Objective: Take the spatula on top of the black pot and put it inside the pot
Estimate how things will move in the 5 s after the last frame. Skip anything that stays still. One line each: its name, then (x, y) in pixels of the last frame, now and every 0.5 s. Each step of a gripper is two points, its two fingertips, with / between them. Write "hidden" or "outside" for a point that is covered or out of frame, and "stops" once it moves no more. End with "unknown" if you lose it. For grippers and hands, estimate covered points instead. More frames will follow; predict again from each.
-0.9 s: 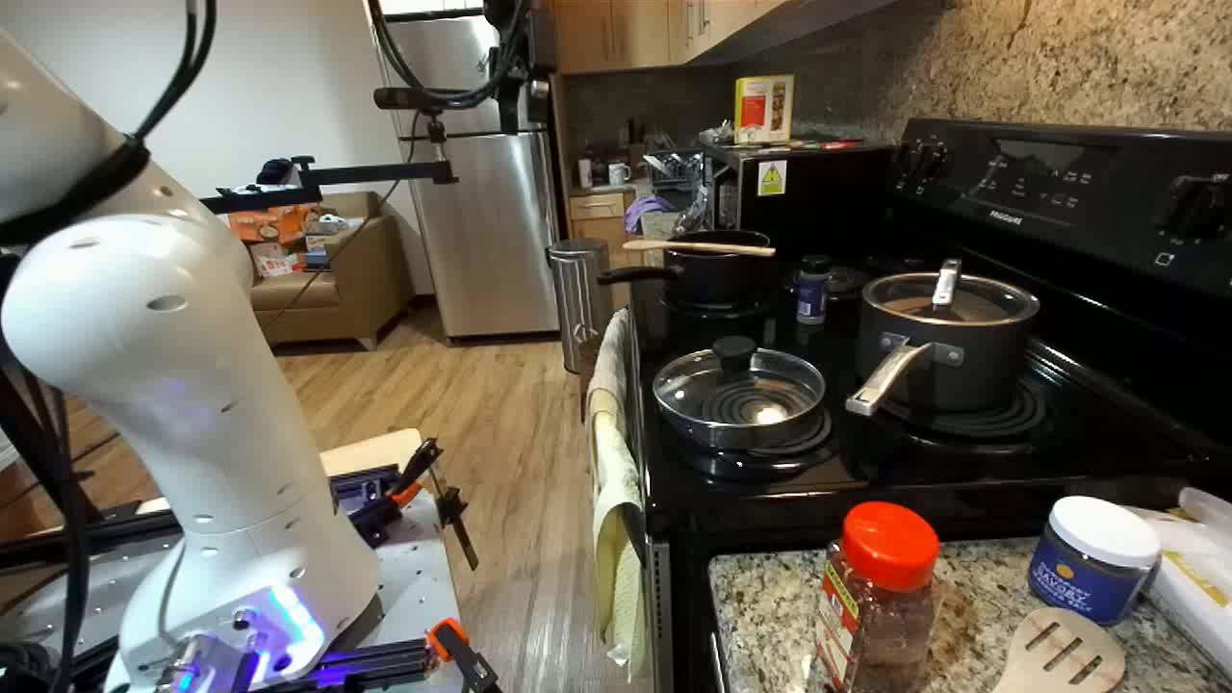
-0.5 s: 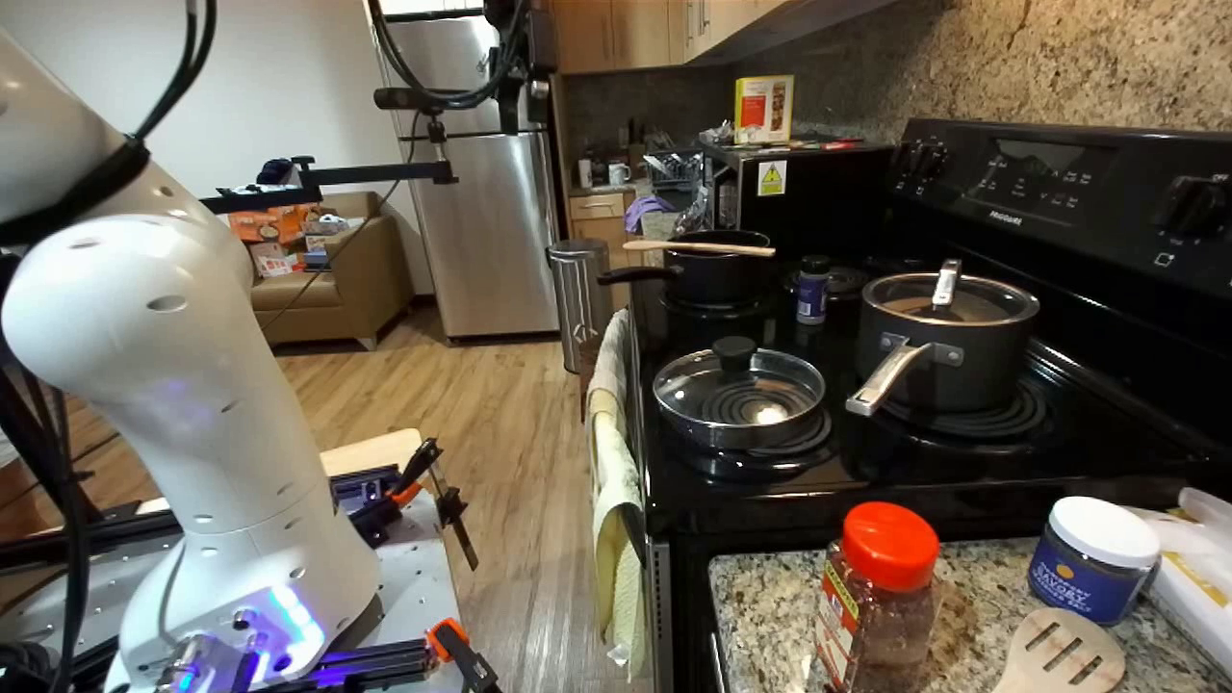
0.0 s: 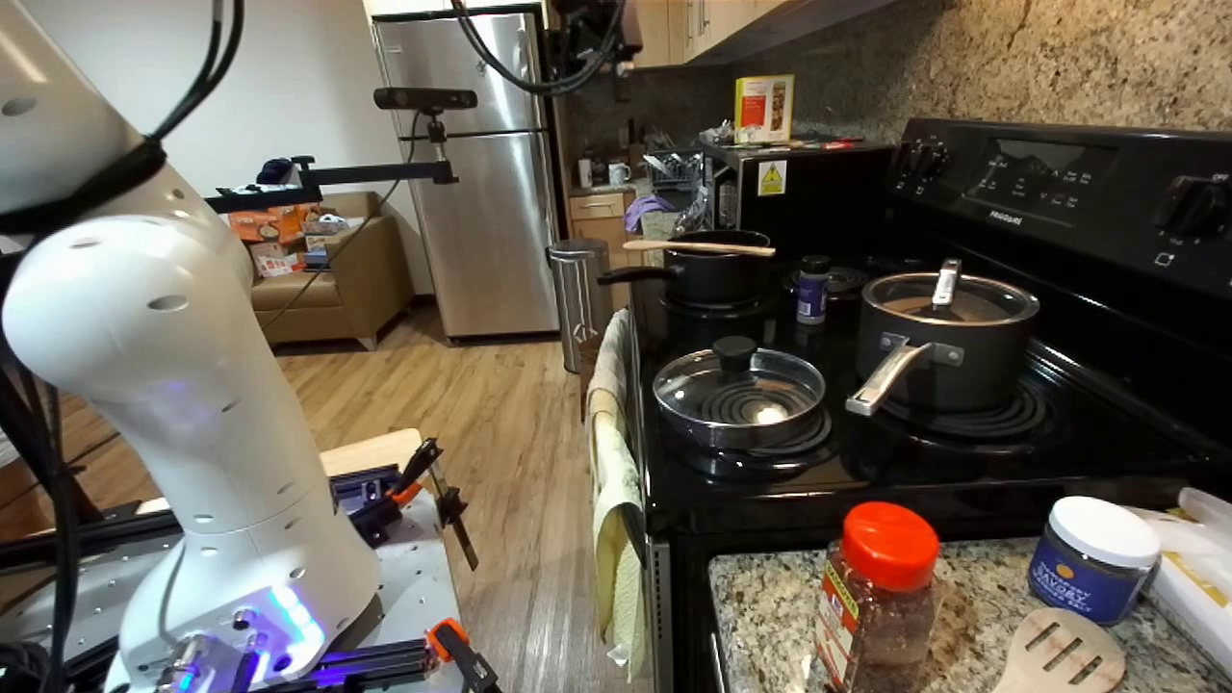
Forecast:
gripper: (622, 102)/(581, 117) (699, 138)/(643, 142) (701, 144)/(645, 146) (727, 146)/(666, 147) (749, 182)/(699, 181) (749, 185)/(705, 184) (748, 211)/(712, 212) (745, 237)/(717, 241) (735, 242)/(711, 246) (725, 251)/(714, 253) (726, 247)/(717, 248)

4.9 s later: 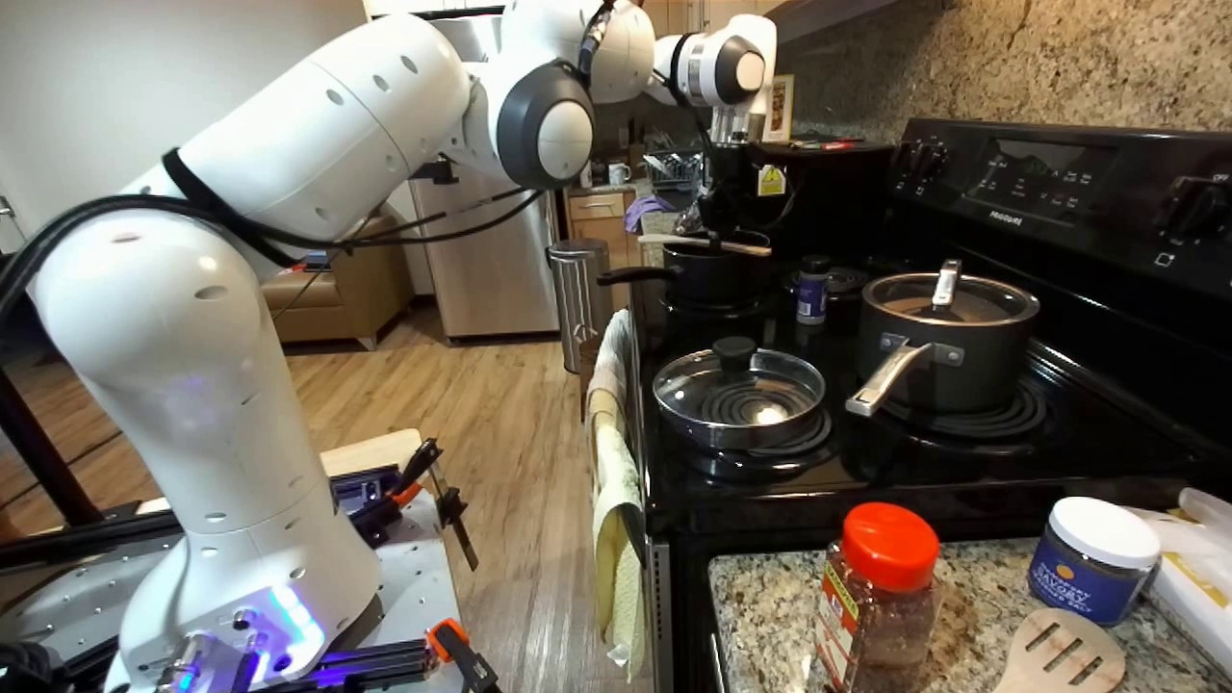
wooden spatula: (701, 243) (707, 232) (716, 214) (718, 219) (720, 231) (721, 254) stops
gripper: (724, 250)/(716, 251) (725, 239)/(713, 239) (725, 220)/(712, 219) (738, 217)/(724, 216) (740, 229)/(725, 228) (733, 259)/(719, 257) (734, 257)/(721, 256) (731, 259)/(719, 259) (742, 251)/(712, 251) (749, 211)/(706, 215) (756, 182)/(712, 188)

